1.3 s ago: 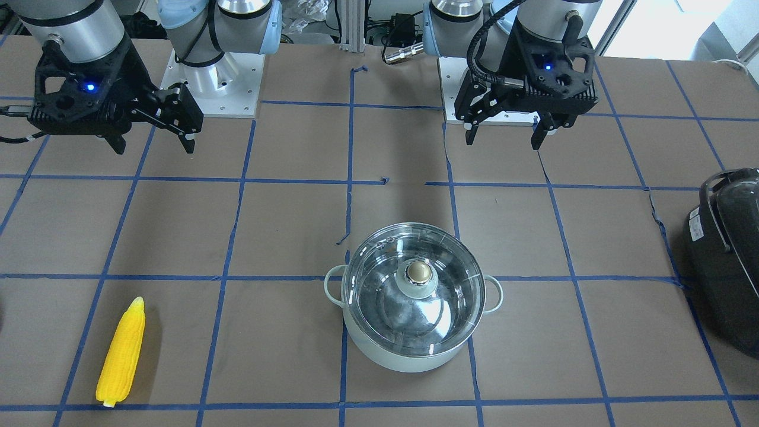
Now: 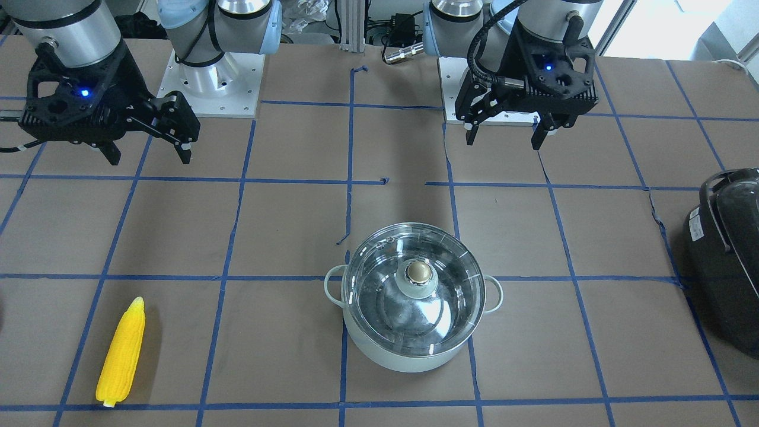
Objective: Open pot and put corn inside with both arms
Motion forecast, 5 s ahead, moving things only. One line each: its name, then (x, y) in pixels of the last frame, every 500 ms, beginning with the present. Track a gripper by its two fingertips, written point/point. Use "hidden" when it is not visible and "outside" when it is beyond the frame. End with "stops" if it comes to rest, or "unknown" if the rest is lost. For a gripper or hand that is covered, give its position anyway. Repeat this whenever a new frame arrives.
yellow corn cob: (122, 352) (122, 352) (122, 352) (122, 352) (122, 352) (122, 352) (122, 352) (120, 353) (116, 353) (106, 356) (197, 334)
glass pot lid: (414, 287) (414, 287) (414, 287) (414, 287) (414, 287) (414, 287) (414, 287) (414, 287) (415, 286) (425, 286) (493, 290)
robot's left gripper: (531, 147)/(471, 142) (531, 147)/(472, 142) (531, 146)/(472, 142) (533, 148)/(473, 144) (511, 212)/(455, 214) (462, 268)/(407, 270) (449, 276)/(397, 278) (445, 275)/(396, 277) (434, 276)/(402, 278) (440, 273)/(411, 274) (530, 280)/(501, 281)
robot's right gripper: (187, 163)/(122, 164) (185, 168)/(120, 168) (185, 167)/(119, 167) (183, 174)/(119, 174) (154, 221)/(97, 217) (144, 292)/(87, 293) (145, 328)/(91, 328) (156, 339)/(107, 337) (146, 341)/(120, 341) (125, 344)/(102, 343) (193, 332)/(171, 332)

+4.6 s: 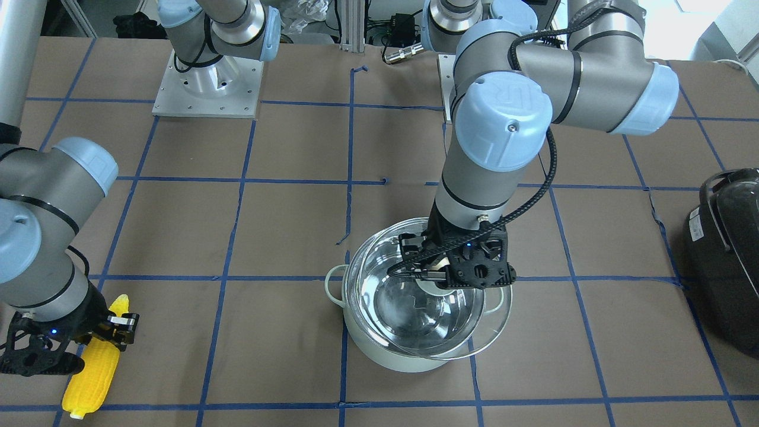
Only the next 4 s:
yellow corn cob: (98, 358) (236, 324) (369, 292) (384, 295) (398, 298) (406, 300) stops
glass pot lid: (434, 287) (517, 291) (596, 294) (590, 293) (584, 291) (580, 291) stops
robot's left gripper: (454, 273)/(425, 274) (562, 279)/(533, 280) (615, 286)/(589, 284) (613, 283)/(589, 282) (602, 284)/(579, 282) (597, 285)/(573, 283) (618, 280)/(572, 275) (597, 228)/(541, 223) (554, 162)/(494, 161)
robot's right gripper: (127, 345)/(103, 344) (237, 322)/(217, 322) (375, 279)/(357, 280) (412, 262)/(394, 264) (432, 260)/(383, 264) (361, 277)/(304, 277) (259, 247)/(200, 240) (229, 203)/(170, 194) (210, 177)/(151, 168)

